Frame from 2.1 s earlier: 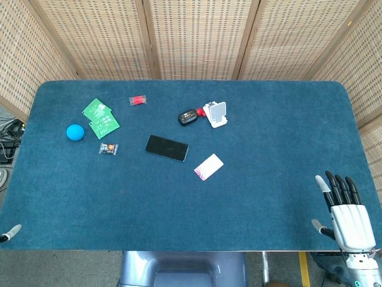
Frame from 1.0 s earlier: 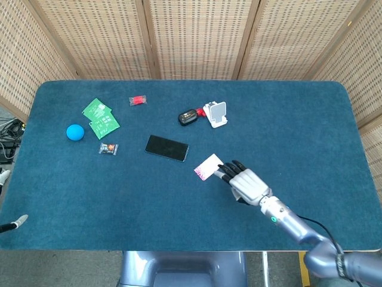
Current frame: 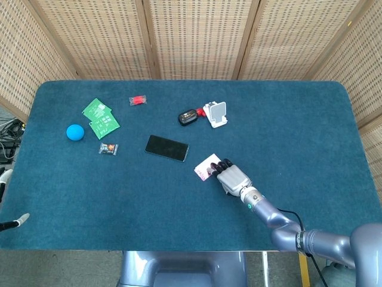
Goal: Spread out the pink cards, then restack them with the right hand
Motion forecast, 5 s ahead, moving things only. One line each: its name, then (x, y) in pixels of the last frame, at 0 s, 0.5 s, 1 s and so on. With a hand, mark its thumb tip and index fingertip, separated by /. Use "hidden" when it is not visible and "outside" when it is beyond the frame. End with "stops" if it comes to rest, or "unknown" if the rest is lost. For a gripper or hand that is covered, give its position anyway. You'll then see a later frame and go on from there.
pink patterned card: (208, 167) (220, 173) (227, 180) (227, 186) stops
pink patterned card: hidden (209, 167) (209, 167) (209, 167) (209, 167) (225, 163) (248, 157) stops
right robot hand: (223, 187)/(208, 170) (236, 191)/(221, 174) (236, 192)/(222, 176) (226, 187)/(213, 171) (215, 185)/(202, 172) (230, 184)/(217, 168) (252, 179)/(242, 162) (236, 180)/(219, 149) (217, 180)/(202, 157) (212, 179)/(197, 158) (211, 179)/(197, 159)

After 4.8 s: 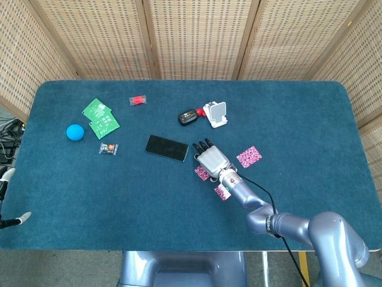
pink patterned card: (207, 169) (207, 169) (208, 170) (208, 170) (209, 167) (211, 166) (221, 171) (228, 179) (228, 183) (227, 186) (227, 188)
right robot hand: (211, 179)/(196, 158) (211, 179)/(197, 160) (211, 179)/(198, 161) (211, 178)/(198, 160) (211, 176)/(199, 158) (214, 175)/(201, 157) (224, 180)/(212, 161) (231, 188)/(220, 169) (231, 192)/(219, 172) (231, 195)/(219, 175) (230, 197)/(218, 175)

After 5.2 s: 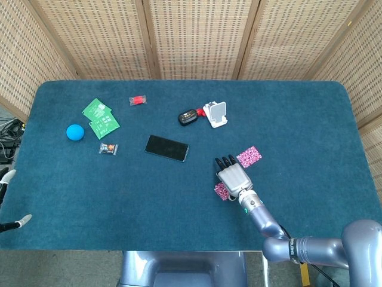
left robot hand: (31, 215)/(16, 170) (30, 215)/(14, 169) (31, 214)/(15, 169) (33, 213)/(17, 169) (35, 212)/(19, 169) (36, 212)/(21, 169) stops
right robot hand: (230, 198)/(218, 175) (231, 193)/(218, 168) (238, 182)/(224, 157) (249, 168)/(234, 147) (250, 167)/(235, 147) (255, 166)/(240, 147) (254, 167)/(239, 147) stops

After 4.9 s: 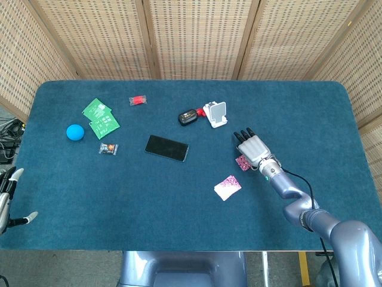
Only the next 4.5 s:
pink patterned card: (248, 160) (248, 159) (248, 160) (238, 173) (228, 185) (225, 188) stops
right robot hand: (252, 168)/(238, 149) (251, 167)/(239, 148) (251, 169)/(239, 149) (244, 182)/(228, 162) (233, 192)/(218, 174) (228, 195)/(213, 177) (229, 195)/(214, 177) stops

